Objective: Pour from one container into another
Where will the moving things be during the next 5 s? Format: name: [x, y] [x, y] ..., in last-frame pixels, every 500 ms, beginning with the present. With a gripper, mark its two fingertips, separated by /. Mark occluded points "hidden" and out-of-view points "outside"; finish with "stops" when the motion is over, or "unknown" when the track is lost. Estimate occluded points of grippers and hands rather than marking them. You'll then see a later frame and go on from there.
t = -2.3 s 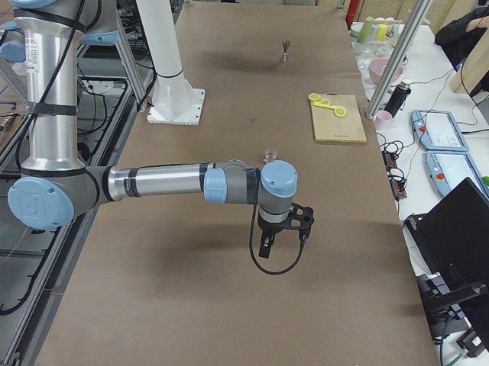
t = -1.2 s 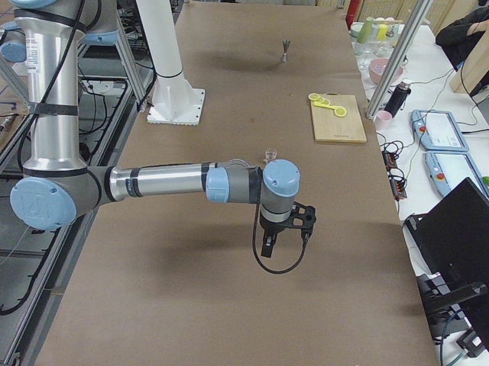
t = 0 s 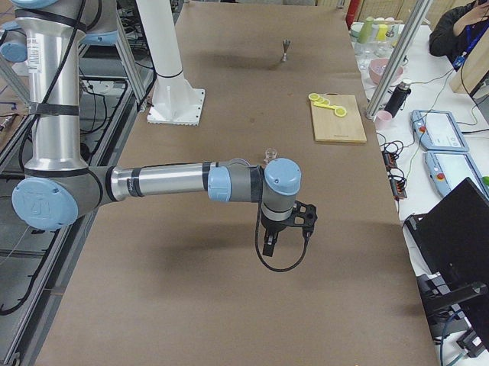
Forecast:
robot's left gripper: outside outside outside outside [281, 2]/[272, 9] [278, 12]/[269, 20] [276, 20]/[267, 28] [275, 24]/[267, 31] [279, 26]/[272, 34] [277, 34]/[272, 41] [273, 37]/[271, 45]
robot's right gripper: [274, 226]/[269, 252] [276, 224]/[272, 249] [277, 222]/[274, 248] [277, 223]/[274, 248] [277, 221]/[275, 246] [285, 211]/[287, 236] [292, 192]/[300, 215] [295, 183]/[309, 202] [289, 172]/[305, 188] [281, 170]/[299, 182] [274, 170]/[294, 179]

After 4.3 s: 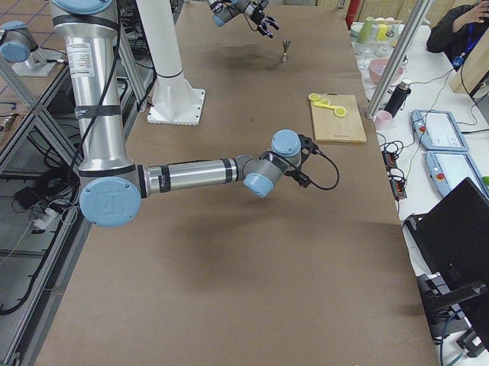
robot's left gripper: [279, 29]/[273, 37] [274, 36]/[272, 44] [273, 35]/[273, 44] [274, 38]/[274, 46] [276, 44]/[278, 52] [282, 46]/[285, 54] [287, 47]/[291, 54] [288, 48]/[292, 54] [290, 50]/[292, 53] [291, 48]/[292, 50] [296, 47]/[296, 49]
robot's right gripper: [285, 170]/[302, 184] [275, 172]/[295, 181] [273, 169]/[294, 177] [269, 168]/[290, 174] [265, 165]/[286, 169] [268, 163]/[289, 165] [268, 162]/[288, 162] [270, 161]/[290, 161] [267, 159]/[286, 159] [264, 158]/[283, 158] [262, 158]/[281, 158]

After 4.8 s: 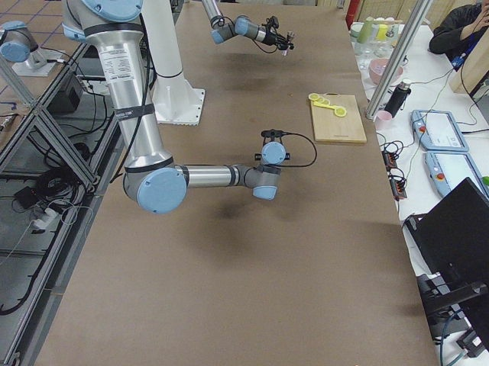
metal jigger: [288, 43] [287, 50] [287, 56] [283, 62] [275, 68] [271, 72] [270, 73] [269, 74] [269, 75] [267, 76] hidden
robot's left gripper: [294, 46]/[294, 48] [297, 52]/[296, 54] [292, 64]/[291, 66] [286, 67]/[285, 70] [279, 74]/[278, 77] [277, 79]/[275, 82] [277, 78]/[275, 81] [277, 78]/[275, 81] [275, 80]/[273, 83] stops
robot's right gripper: [263, 158]/[281, 158] [261, 158]/[279, 158] [258, 160]/[277, 160] [260, 158]/[278, 158] [262, 158]/[277, 158] [265, 158]/[275, 158] [270, 155]/[280, 155] [285, 150]/[295, 150] [295, 140]/[306, 140] [292, 127]/[303, 127] [285, 110]/[296, 110]

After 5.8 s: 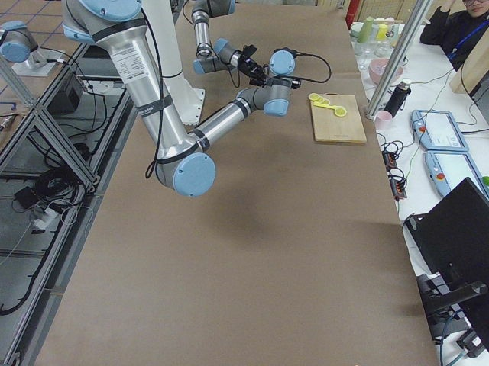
robot's right gripper: [278, 88]/[289, 89] [274, 82]/[284, 83] [269, 76]/[280, 77] [268, 75]/[278, 76] [265, 76]/[275, 77] [263, 75]/[273, 77] stops

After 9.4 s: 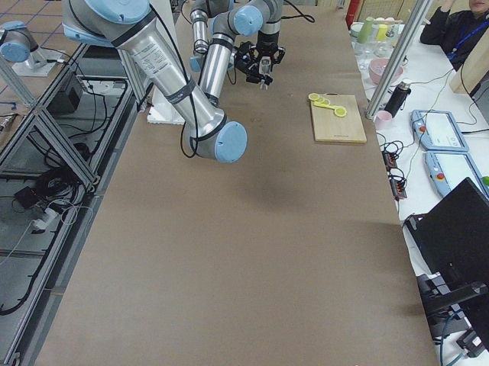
small clear glass cup: [265, 66] [266, 72] [266, 78] [265, 92] hidden hidden hidden hidden hidden hidden hidden
metal jigger: [265, 78] hidden hidden hidden hidden [296, 30] [290, 26] [285, 28] [280, 32] [277, 35] [274, 37]
robot's left gripper: [272, 82]/[270, 84] [275, 78]/[272, 80] [279, 64]/[276, 66] [283, 60]/[281, 63] [301, 44]/[299, 46] [301, 35]/[299, 37] [294, 32]/[293, 34] [292, 30]/[291, 32] [285, 36]/[285, 38] [279, 39]/[279, 41] [279, 39]/[279, 41]
robot's right gripper: [259, 70]/[270, 71] [259, 74]/[270, 74] [260, 83]/[272, 83] [260, 96]/[271, 96] [264, 112]/[276, 111] [274, 129]/[285, 129] [283, 145]/[294, 145] [293, 150]/[304, 150] [302, 152]/[312, 153] [301, 151]/[311, 152] [298, 150]/[308, 151]

